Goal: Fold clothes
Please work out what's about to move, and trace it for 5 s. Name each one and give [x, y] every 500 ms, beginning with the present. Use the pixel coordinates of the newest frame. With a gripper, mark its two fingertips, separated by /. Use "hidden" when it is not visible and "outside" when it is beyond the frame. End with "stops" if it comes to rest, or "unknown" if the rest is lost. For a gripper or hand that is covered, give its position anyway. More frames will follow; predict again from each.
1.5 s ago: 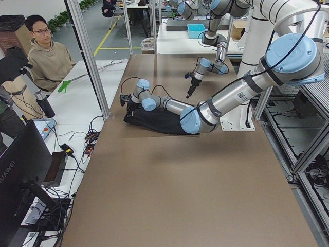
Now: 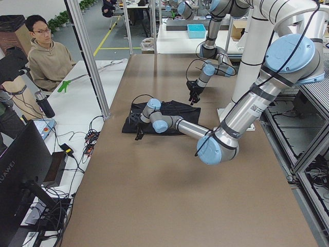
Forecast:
right gripper: [191, 105]/[195, 103] [191, 108]/[195, 106] [191, 110]/[194, 109] [192, 107]/[194, 107] [192, 104]/[194, 104] [190, 103]/[193, 102] [186, 102]/[190, 101] [182, 101]/[186, 100] [179, 104]/[182, 103] [176, 104]/[178, 103] [172, 103]/[174, 102]

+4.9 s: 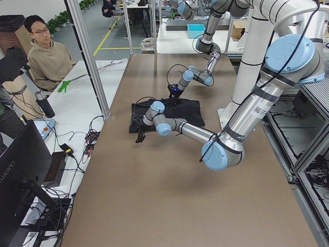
right gripper: [173, 103]/[175, 103] [168, 101]/[171, 100] [163, 98]/[166, 97] [158, 98]/[161, 97] [154, 100]/[157, 99] [157, 99]/[159, 98] [162, 97]/[164, 96] [169, 95]/[171, 95] [178, 93]/[180, 94] [184, 95]/[186, 95] [187, 97]/[189, 97]

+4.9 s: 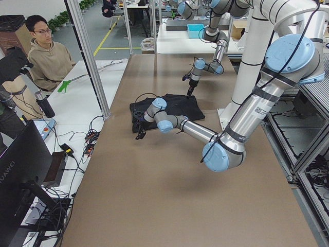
left gripper: [136, 139]/[141, 138] [136, 139]/[141, 138] [136, 139]/[141, 138] [137, 138]/[142, 137] [147, 133]/[152, 132] [163, 129]/[168, 129] [184, 127]/[189, 127] [205, 125]/[210, 125] [208, 125]/[212, 125] [207, 125]/[210, 125] [205, 122]/[207, 123]
right gripper: [187, 97]/[189, 97] [187, 96]/[189, 97] [187, 95]/[189, 96] [187, 95]/[189, 95] [191, 95]/[192, 96] [193, 96]/[195, 96] [195, 96]/[197, 97] stops

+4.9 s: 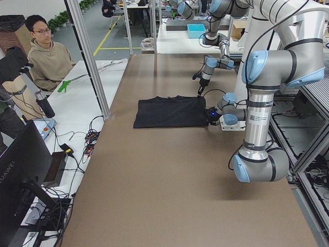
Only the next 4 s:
black T-shirt: [171, 113] [167, 112] [162, 112] [157, 112] [152, 112] [149, 112] stops
left gripper: [207, 125]/[209, 125] [198, 116]/[200, 117] [182, 110]/[184, 110] [158, 109]/[161, 109] [142, 115]/[144, 116] [132, 120]/[135, 120] [123, 126]/[126, 126] [110, 135]/[112, 136] [94, 172]/[96, 173]
right gripper: [198, 96]/[199, 97] [193, 93]/[195, 94] [182, 89]/[184, 89] [163, 86]/[165, 86] [149, 89]/[151, 89] [138, 91]/[140, 92] [134, 88]/[137, 88] [136, 81]/[139, 81] [140, 68]/[144, 67]

